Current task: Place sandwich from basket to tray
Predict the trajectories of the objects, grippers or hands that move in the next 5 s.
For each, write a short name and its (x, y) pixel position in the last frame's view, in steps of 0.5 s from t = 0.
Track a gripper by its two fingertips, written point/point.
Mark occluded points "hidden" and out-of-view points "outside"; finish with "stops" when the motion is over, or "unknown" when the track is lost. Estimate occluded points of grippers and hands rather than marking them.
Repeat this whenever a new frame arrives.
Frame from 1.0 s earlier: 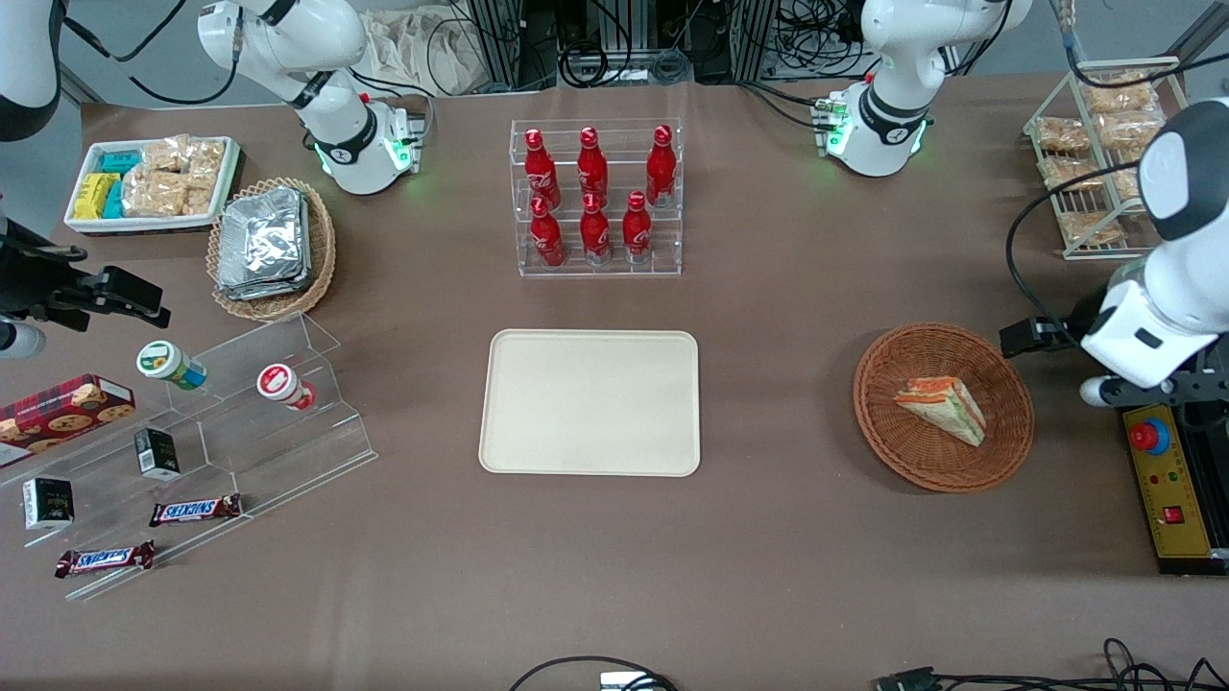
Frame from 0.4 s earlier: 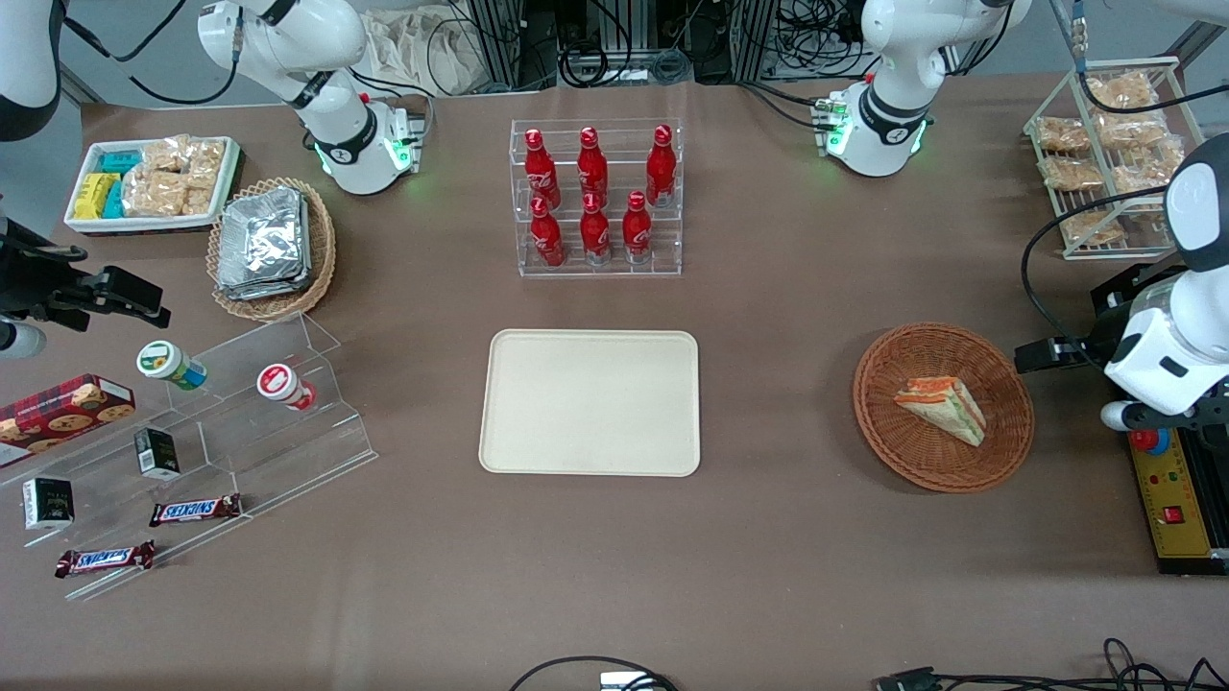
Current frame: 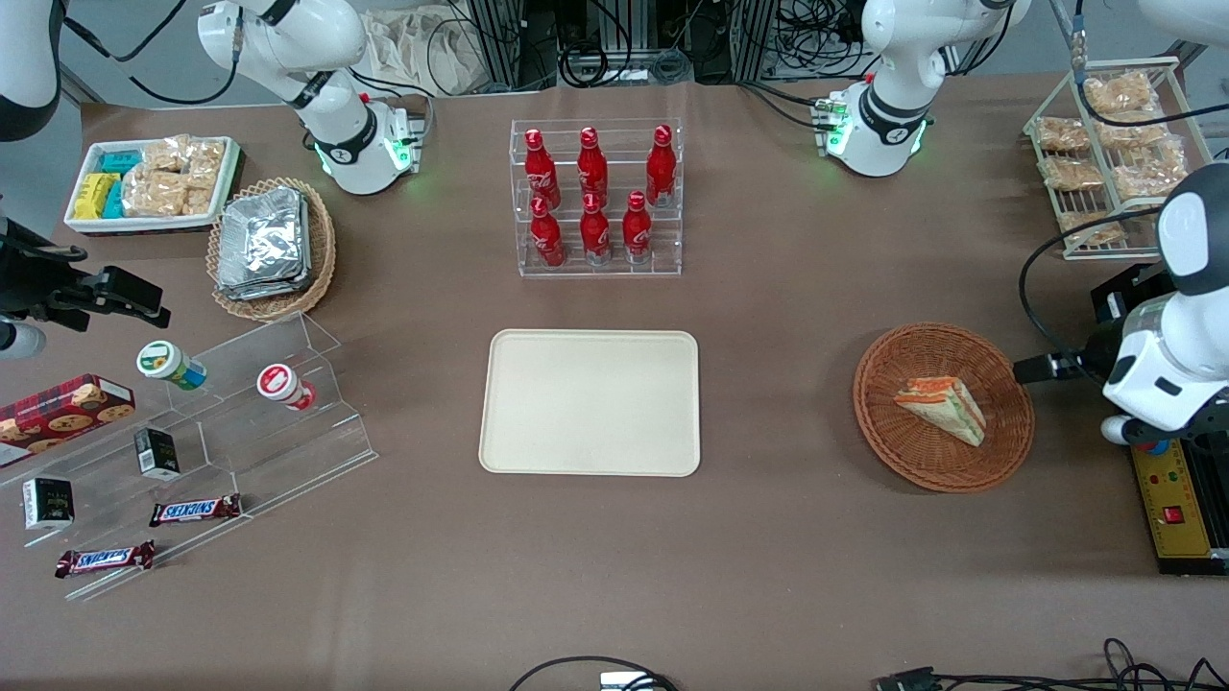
gripper: (1020, 375)/(1086, 361) (984, 421)/(1025, 381) (962, 436)/(983, 385) (945, 425)/(965, 375) (934, 417)/(955, 368) (933, 406)/(946, 377) (941, 391)/(949, 378) (940, 395)/(950, 387) (825, 377)/(836, 373) (710, 386)/(721, 384) (673, 392)/(683, 391)

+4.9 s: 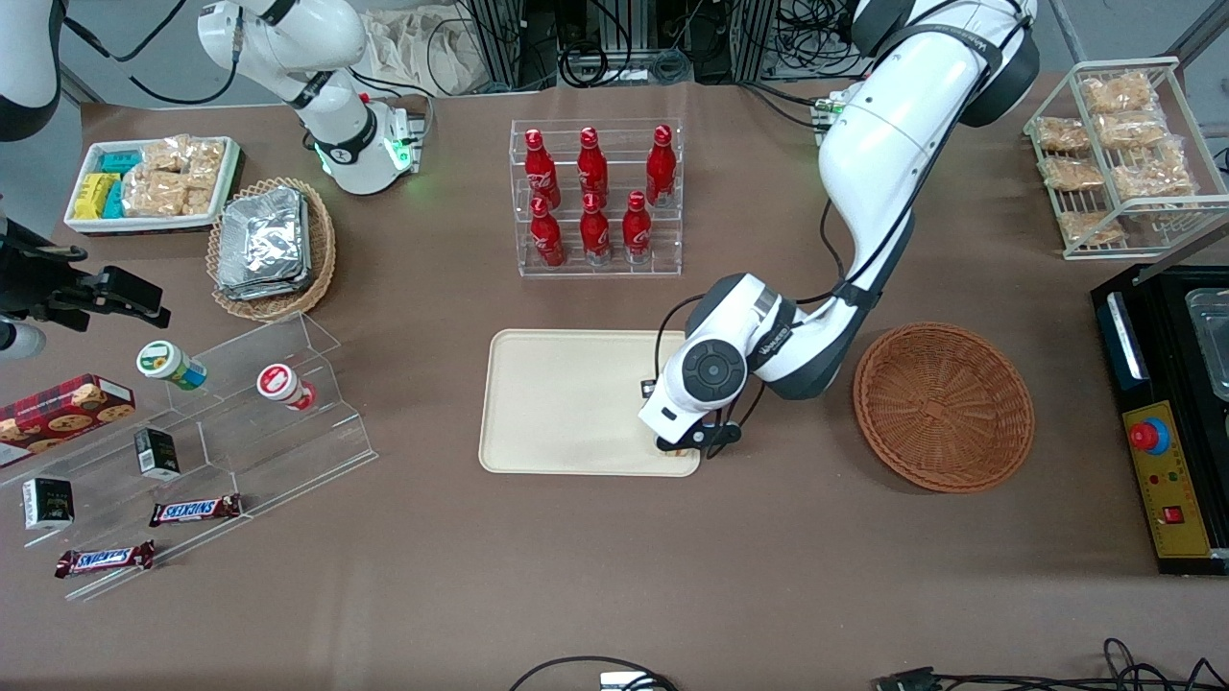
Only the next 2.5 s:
gripper: (673, 391)/(683, 390) (670, 401)/(701, 397) (678, 397)/(733, 390) (731, 385)/(787, 381) (858, 375)/(919, 373) (964, 359)/(1037, 347)

